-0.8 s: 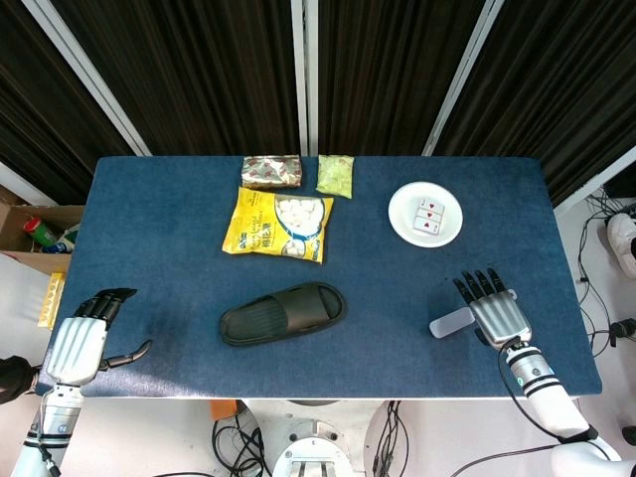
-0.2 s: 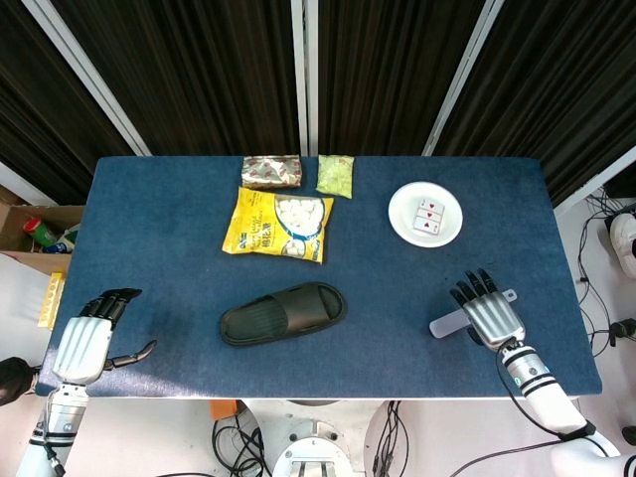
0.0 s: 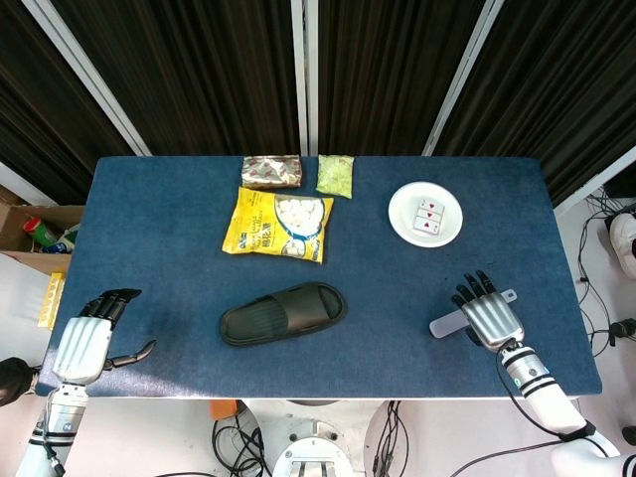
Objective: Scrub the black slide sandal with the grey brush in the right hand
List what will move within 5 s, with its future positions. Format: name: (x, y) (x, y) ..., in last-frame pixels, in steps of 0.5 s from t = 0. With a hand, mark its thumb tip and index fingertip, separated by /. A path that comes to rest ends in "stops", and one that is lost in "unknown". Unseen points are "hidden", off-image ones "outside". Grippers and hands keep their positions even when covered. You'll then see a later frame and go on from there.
grey brush: (471, 313) (471, 313) (472, 315) (470, 314) (461, 302) (429, 282) (380, 281) (348, 289) (330, 291) (314, 282) (303, 277)
left robot hand: (155, 341)/(141, 291) (155, 341)/(140, 291) (155, 342)/(142, 292) (155, 342)/(142, 292) (166, 350)/(166, 309) (199, 354)/(209, 321) (234, 352)/(248, 324) (246, 351)/(262, 326) stops
right robot hand: (466, 323)/(452, 297) (463, 323)/(450, 300) (463, 323)/(451, 301) (461, 323)/(451, 303) (452, 314)/(445, 292) (421, 297)/(413, 273) (373, 296)/(361, 273) (341, 302)/(327, 280) (324, 304)/(309, 283) (308, 294)/(292, 274) (298, 289)/(282, 270)

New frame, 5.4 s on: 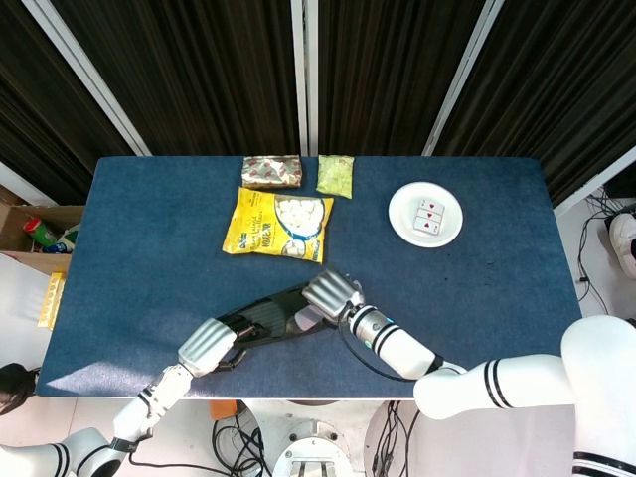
grey brush: (327, 303) (336, 304) (315, 286) (323, 287) (340, 294) (330, 291) (316, 277) (345, 269) (429, 281) (467, 295) (468, 297)
left robot hand: (244, 350)/(258, 327) (245, 349)/(260, 326) (246, 349)/(261, 325) (247, 348)/(262, 325) (248, 348)/(263, 324) (248, 348)/(263, 324) (247, 348)/(262, 325) (243, 342)/(255, 316) (213, 327)/(216, 289) (170, 315)/(160, 267) (160, 315)/(148, 267)
right robot hand: (322, 313)/(307, 293) (328, 317)/(312, 297) (305, 300)/(287, 282) (311, 303)/(293, 284) (324, 311)/(307, 292) (314, 310)/(297, 292) (301, 296)/(283, 278) (332, 287)/(313, 269) (413, 299)/(397, 279) (450, 311)/(436, 291) (451, 313)/(436, 291)

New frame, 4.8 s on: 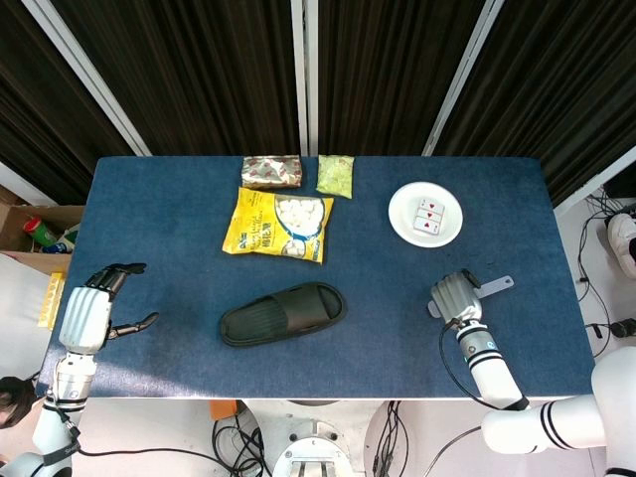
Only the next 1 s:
right robot hand: (452, 313)/(437, 293) (449, 313)/(433, 287) (455, 309)/(434, 268)

